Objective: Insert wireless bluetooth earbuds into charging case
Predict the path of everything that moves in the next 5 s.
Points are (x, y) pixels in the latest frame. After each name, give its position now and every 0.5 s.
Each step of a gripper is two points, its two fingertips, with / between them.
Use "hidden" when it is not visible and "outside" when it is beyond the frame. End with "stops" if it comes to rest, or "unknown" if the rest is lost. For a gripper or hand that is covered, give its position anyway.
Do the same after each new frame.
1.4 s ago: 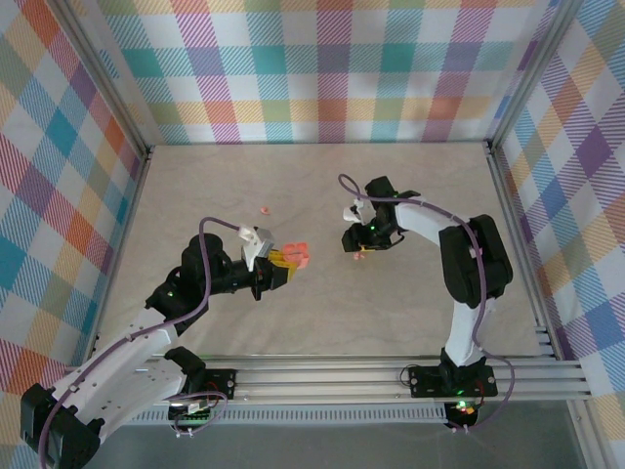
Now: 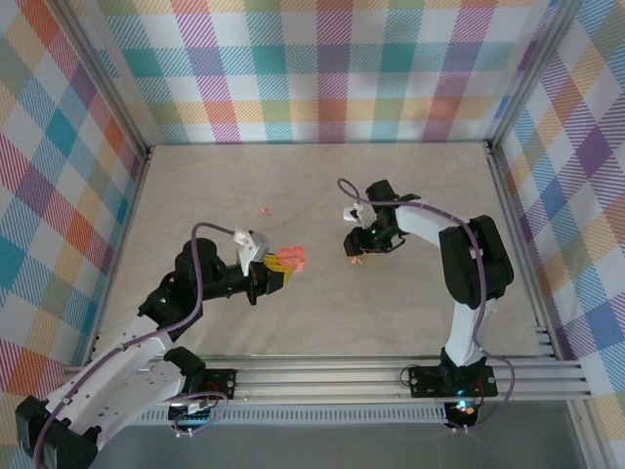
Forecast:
robot's right gripper: (349, 252)/(362, 250) (348, 263)/(361, 263) (351, 258)/(363, 259) (351, 258)/(362, 258) (349, 260)/(358, 259) (350, 258)/(356, 258) (345, 259)/(354, 258) (348, 259)/(354, 258) (352, 250)/(356, 249) (345, 228)/(348, 226) (316, 238)/(318, 234)

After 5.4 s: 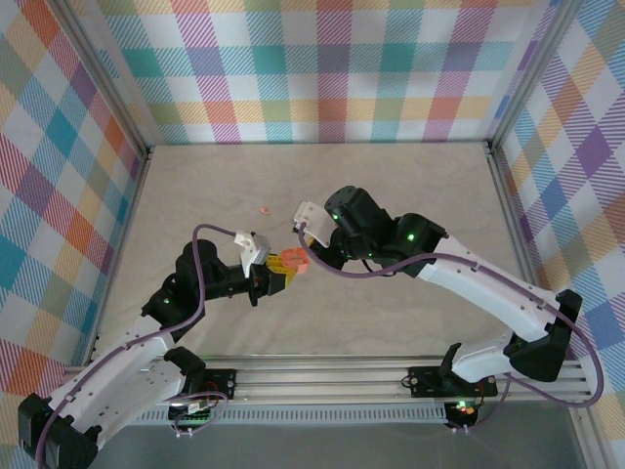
pink charging case: (295, 260) (292, 261) (292, 262) (294, 265) (293, 261) (281, 256) (264, 256) (251, 262) (248, 267) (246, 269) (243, 271)
pink earbud: hidden hidden hidden hidden hidden hidden (271, 257) (258, 262) (255, 267) (253, 269) (250, 270)
robot's left gripper: (291, 265)/(293, 270) (290, 266)/(292, 271) (290, 266)/(292, 271) (291, 269)/(293, 274) (290, 265)/(293, 270) (283, 260)/(286, 265) (259, 263)/(263, 268) (247, 270)/(252, 275) (244, 274)/(248, 279) (243, 278)/(247, 282) (240, 279)/(244, 284)
robot's right gripper: (309, 241)/(311, 236) (303, 246)/(305, 242) (301, 253)/(302, 249) (301, 263)/(303, 255) (298, 271)/(300, 255) (313, 236)/(322, 218) (296, 205)/(311, 199) (267, 219)/(281, 214) (254, 209)/(272, 203) (245, 204)/(263, 199) (243, 203)/(259, 200)

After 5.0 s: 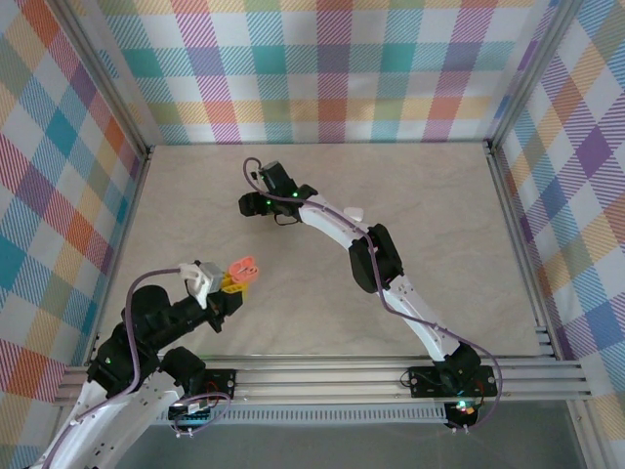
pink earbud: hidden hidden (271, 222) hidden (297, 245) (297, 245) hidden hidden hidden (294, 247) (293, 248)
robot's right gripper: (243, 203)/(259, 200) (245, 205)/(260, 204) (257, 218)/(271, 217) (294, 244)/(309, 243) (293, 227)/(306, 224) (295, 241)/(307, 239) (292, 247)/(303, 246) (280, 257)/(291, 255) (282, 252)/(294, 251) (288, 231)/(299, 230) (290, 241)/(301, 240)

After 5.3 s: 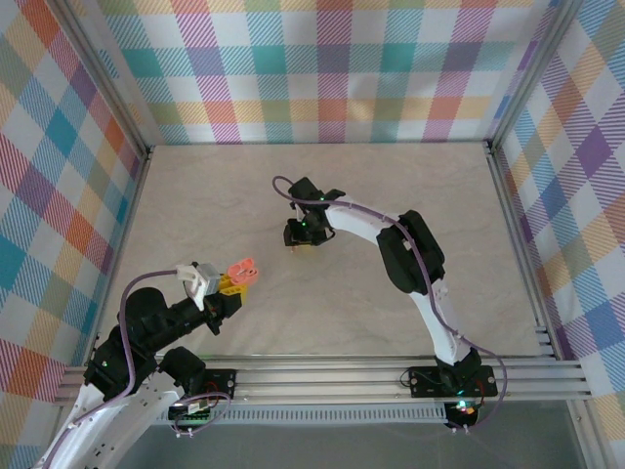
pink charging case: (242, 273) (240, 276) (239, 276) (248, 268) (266, 255) (285, 243) (298, 237) (302, 235) stops
pink earbud: (250, 272) (247, 275) (246, 275) (255, 268) (273, 255) (292, 244) (302, 240) hidden hidden hidden hidden
robot's left gripper: (239, 281)/(243, 286) (237, 284)/(241, 289) (235, 285)/(240, 289) (239, 280)/(243, 285) (263, 262)/(267, 266) (284, 247)/(287, 251) (298, 246)/(301, 250) (304, 240)/(307, 245) stops
robot's right gripper: (289, 242)/(300, 241) (289, 241)/(298, 241) (290, 241)/(296, 240) (293, 229)/(299, 228) (308, 215)/(314, 213) (326, 207)/(332, 204) (314, 211)/(319, 208) (304, 215)/(308, 211) (298, 222)/(302, 217) (297, 222)/(301, 218) (294, 229)/(300, 221)

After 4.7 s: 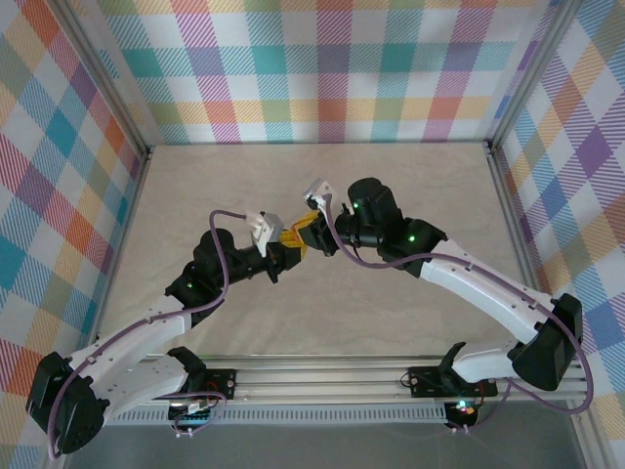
pink charging case: (300, 233) (300, 233) (298, 232) (295, 242) (293, 250) (291, 250) (290, 250) (298, 244) (302, 240) (303, 239) (311, 250)
pink earbud: hidden hidden (295, 234) (292, 245) (290, 253) (288, 253) hidden hidden hidden hidden hidden
robot's left gripper: (303, 238)/(307, 243) (302, 238)/(306, 242) (299, 237)/(302, 242) (292, 251)/(295, 256) (290, 257)/(293, 263) (288, 257)/(292, 262) (286, 254)/(289, 259) (288, 253)/(291, 258) (303, 246)/(304, 251) (302, 243)/(306, 252) (274, 234)/(299, 257)
robot's right gripper: (297, 225)/(300, 221) (294, 230)/(301, 220) (301, 211)/(312, 200) (319, 206)/(330, 203) (296, 224)/(302, 223) (293, 230)/(299, 229) (296, 236)/(301, 234) (310, 249)/(316, 241) (309, 248)/(311, 238) (308, 242)/(309, 239) (316, 246)/(319, 245)

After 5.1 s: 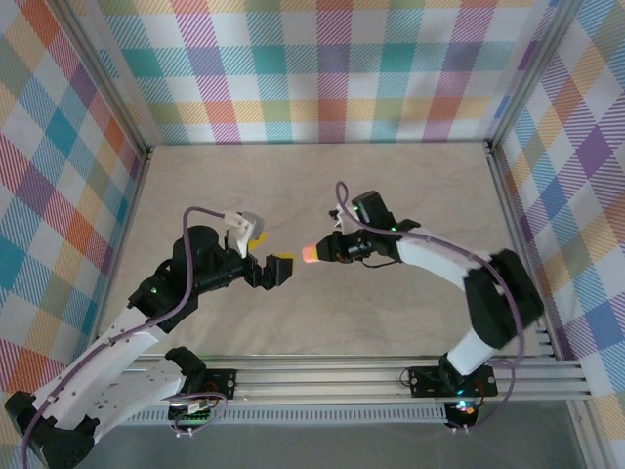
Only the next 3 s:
robot's left gripper: (265, 237)/(292, 258) (246, 245)/(278, 263) (246, 243)/(279, 259) (223, 219)/(260, 230) (208, 235)/(242, 238) (208, 230)/(241, 233) (206, 233)/(238, 235)
robot's right gripper: (315, 254)/(319, 254) (308, 256)/(312, 256) (316, 255)/(330, 254) (352, 231)/(385, 223) (411, 229)/(446, 230) (416, 227)/(451, 228) (422, 219)/(456, 222)

